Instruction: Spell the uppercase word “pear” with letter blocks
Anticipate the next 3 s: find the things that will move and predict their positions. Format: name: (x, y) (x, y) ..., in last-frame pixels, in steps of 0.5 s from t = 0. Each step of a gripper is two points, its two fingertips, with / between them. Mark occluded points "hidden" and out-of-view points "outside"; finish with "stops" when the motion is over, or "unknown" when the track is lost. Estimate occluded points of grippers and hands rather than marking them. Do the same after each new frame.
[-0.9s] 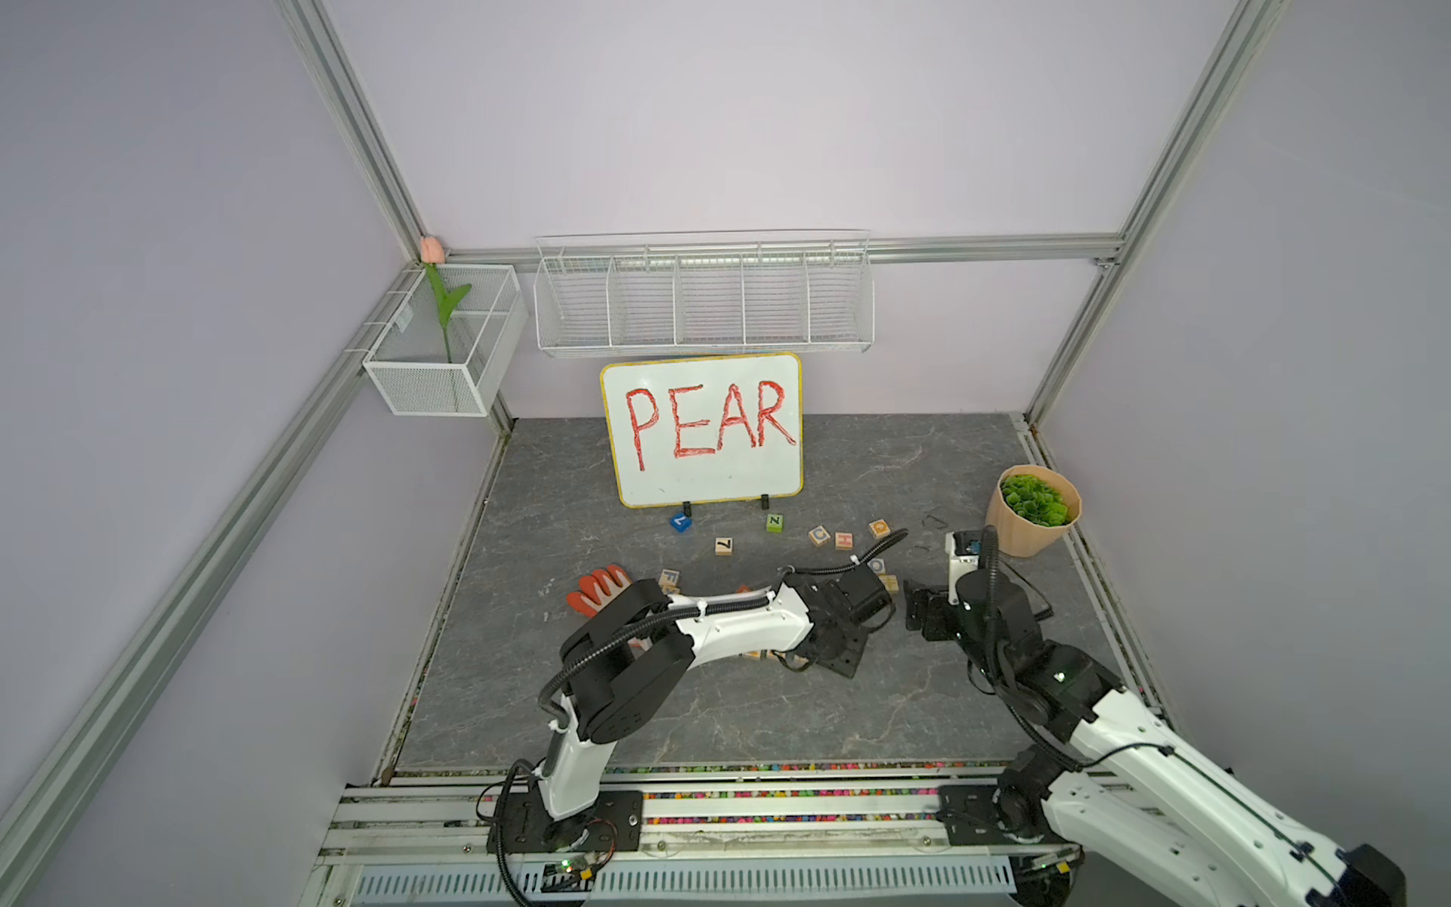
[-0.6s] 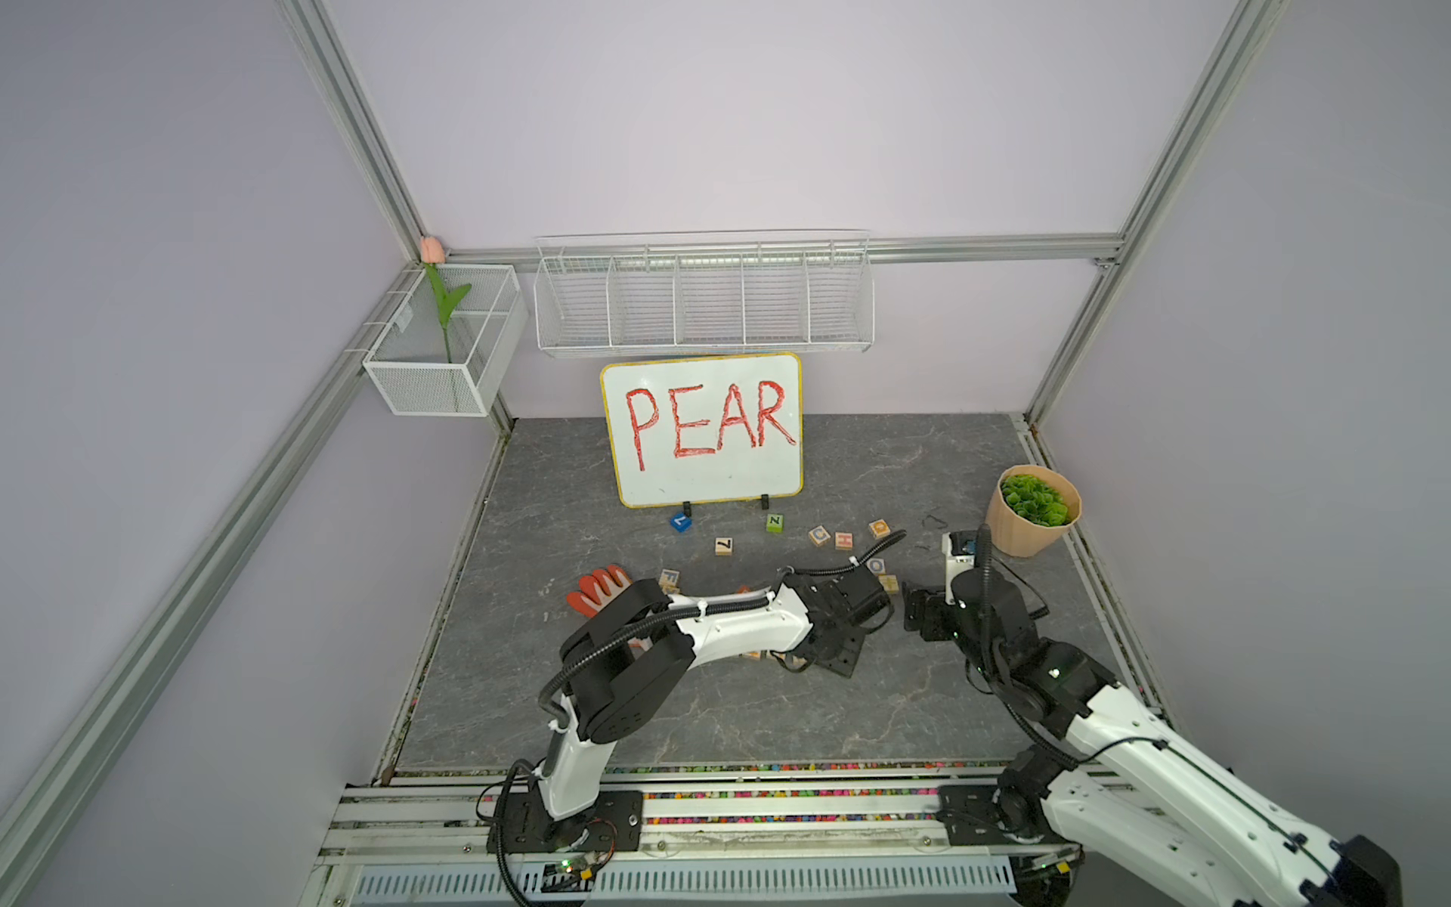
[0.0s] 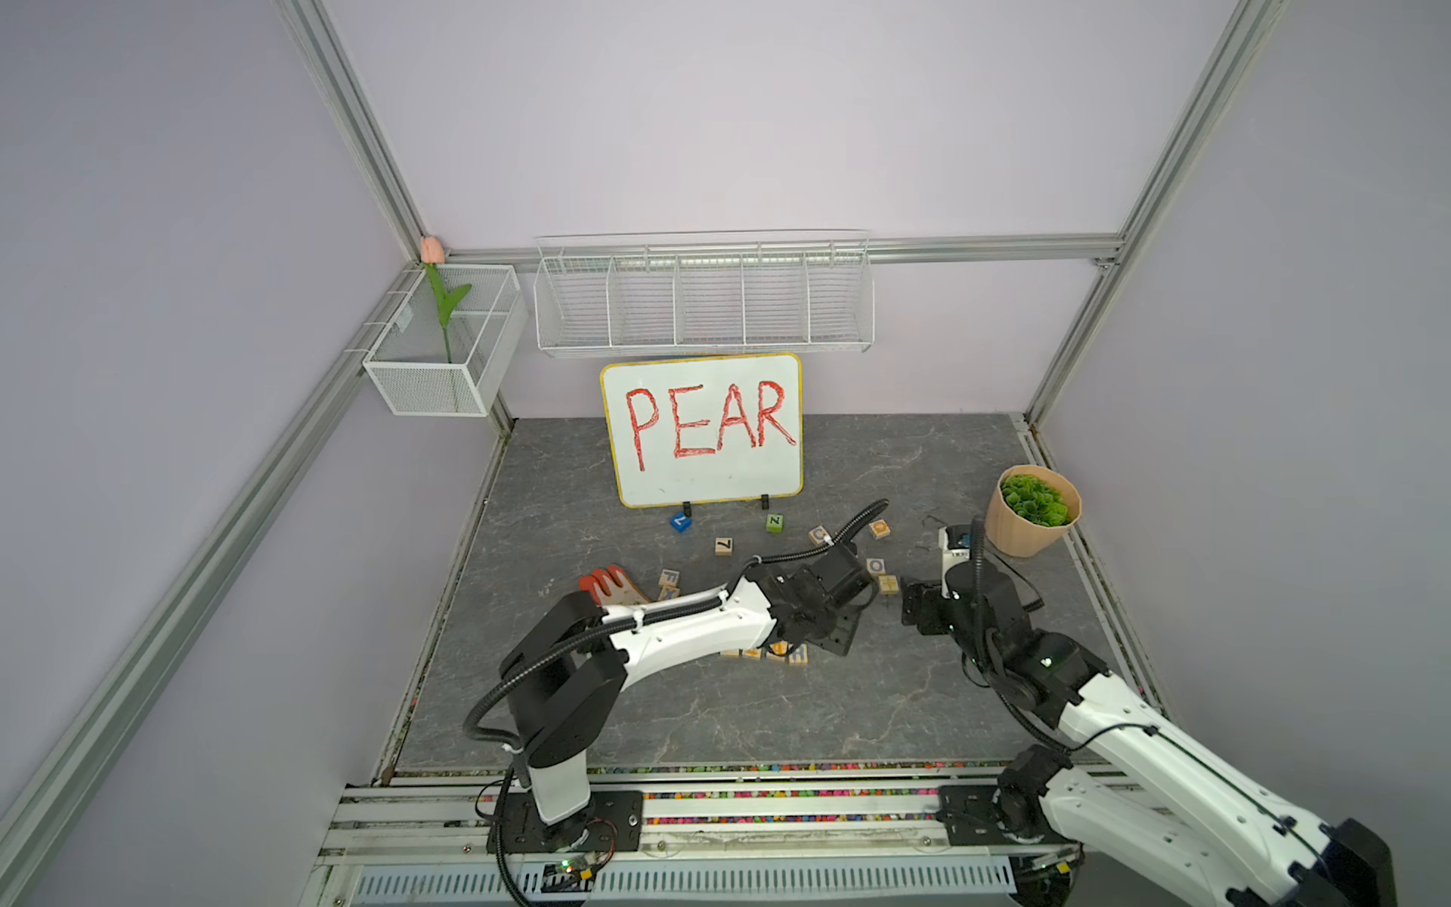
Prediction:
robot's left gripper: (818, 617)/(850, 631) (675, 509)/(718, 509) (530, 544)/(583, 524) (525, 569)/(582, 547) (539, 554)/(596, 537) stops
robot's right gripper: (903, 576)/(957, 575) (905, 546)/(959, 548) (956, 531)/(1012, 543) (989, 546)/(1044, 566) (987, 542)/(1039, 560) (961, 524)/(1012, 532) (953, 524)/(1003, 529)

